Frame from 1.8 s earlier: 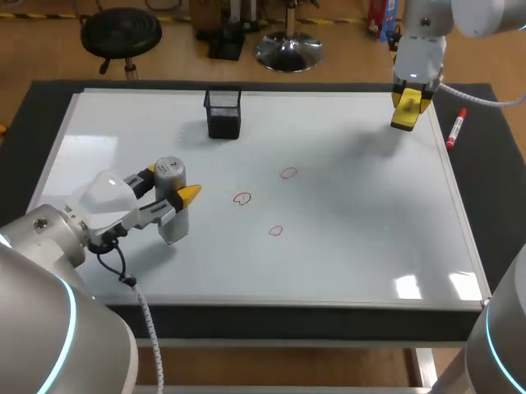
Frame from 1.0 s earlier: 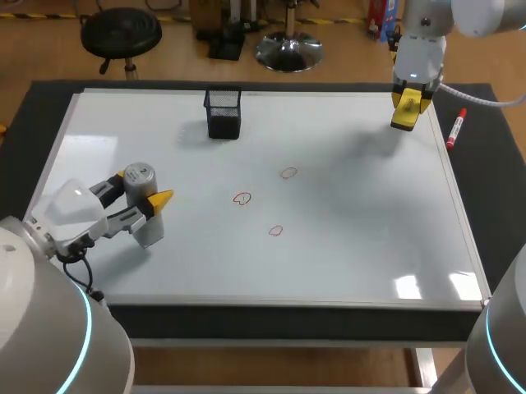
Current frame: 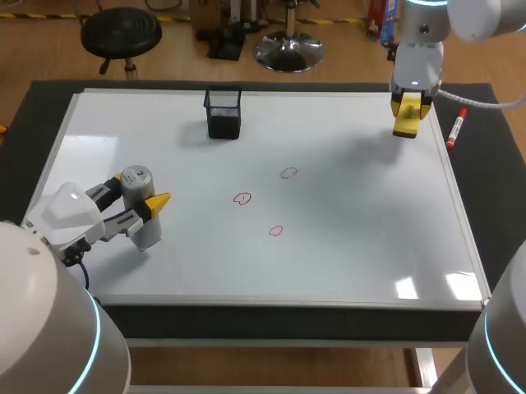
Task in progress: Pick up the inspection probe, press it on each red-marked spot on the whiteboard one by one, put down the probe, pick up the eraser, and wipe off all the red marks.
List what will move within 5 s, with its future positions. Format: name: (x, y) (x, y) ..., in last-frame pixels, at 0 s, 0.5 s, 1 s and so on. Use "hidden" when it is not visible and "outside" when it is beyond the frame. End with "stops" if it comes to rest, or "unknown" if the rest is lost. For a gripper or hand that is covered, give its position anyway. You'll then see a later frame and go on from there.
yellow whiteboard eraser: (408, 115) (396, 146) (385, 176) (342, 207) (300, 218) (268, 216) (262, 216) (256, 216) (240, 210) (234, 202) (228, 195)
robot's right gripper: (410, 113) (406, 135) (383, 173) (341, 210) (298, 209) (260, 209) (256, 209) (257, 212) (231, 201) (218, 191) (228, 188)

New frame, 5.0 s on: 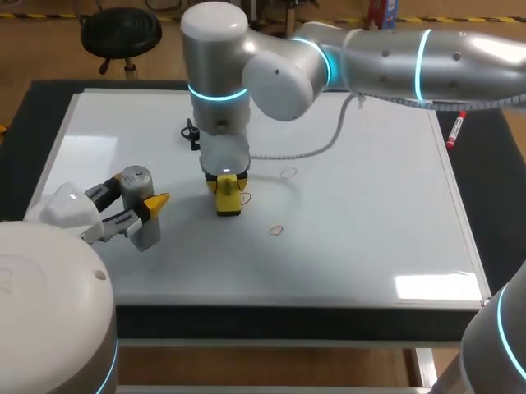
yellow whiteboard eraser: (228, 195) (236, 192) (249, 186) (246, 181) (243, 187) (234, 209) (243, 202) (252, 197) (258, 186) (262, 164) (277, 145)
robot's right gripper: (228, 188) (236, 185) (250, 180) (255, 174) (242, 180) (233, 201) (240, 196) (258, 190) (257, 182) (260, 162) (277, 138)

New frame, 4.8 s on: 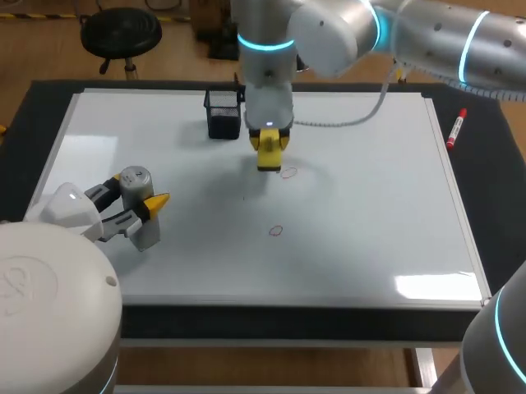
silver cylindrical inspection probe: (141, 209) (141, 209) (141, 209) (141, 209) (141, 209) (141, 209) (141, 209) (141, 209) (141, 209) (141, 209) (147, 196)
yellow whiteboard eraser: (270, 150) (288, 137) (297, 135) (299, 134) (323, 117) (353, 105) (358, 104) (362, 104) stops
robot's right gripper: (269, 147) (289, 134) (297, 132) (300, 131) (325, 112) (356, 102) (367, 101) stops

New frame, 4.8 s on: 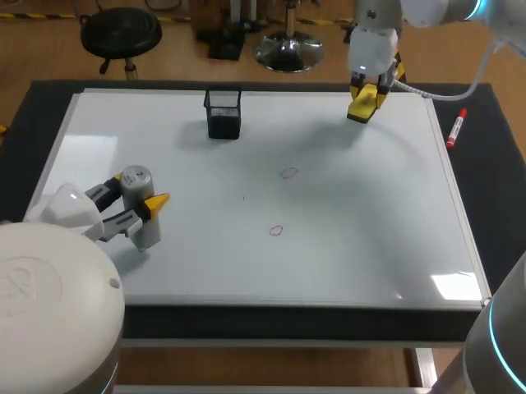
silver cylindrical inspection probe: (141, 209) (156, 178) (171, 147) (186, 116) (221, 107) (249, 106) (260, 113) (261, 112) (279, 113) (283, 124) (287, 133)
robot's left gripper: (147, 184) (152, 153) (168, 120) (194, 96) (233, 85) (260, 87) (270, 95) (270, 95) (289, 95) (299, 113) (299, 116)

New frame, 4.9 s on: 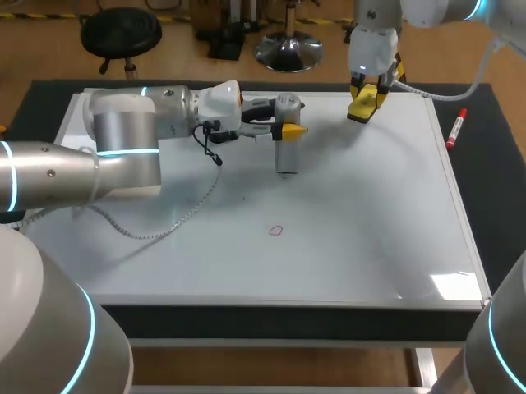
silver cylindrical inspection probe: (287, 133) (288, 135) (288, 136) (288, 133) (285, 119) (276, 95) (261, 64) (252, 34) (261, 16) stops
robot's left gripper: (299, 115) (299, 120) (300, 119) (301, 117) (298, 101) (290, 75) (273, 42) (265, 13) outside stops

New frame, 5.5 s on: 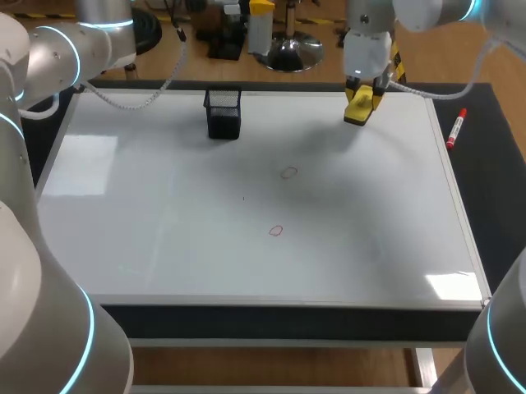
yellow whiteboard eraser: (360, 105) (367, 133) (349, 159) (329, 174) (302, 176) (290, 175) (286, 181) (297, 171) (309, 162) (321, 149) (325, 135)
robot's right gripper: (364, 102) (368, 132) (351, 156) (328, 170) (301, 173) (290, 172) (285, 176) (292, 168) (311, 158) (318, 149) (336, 123)

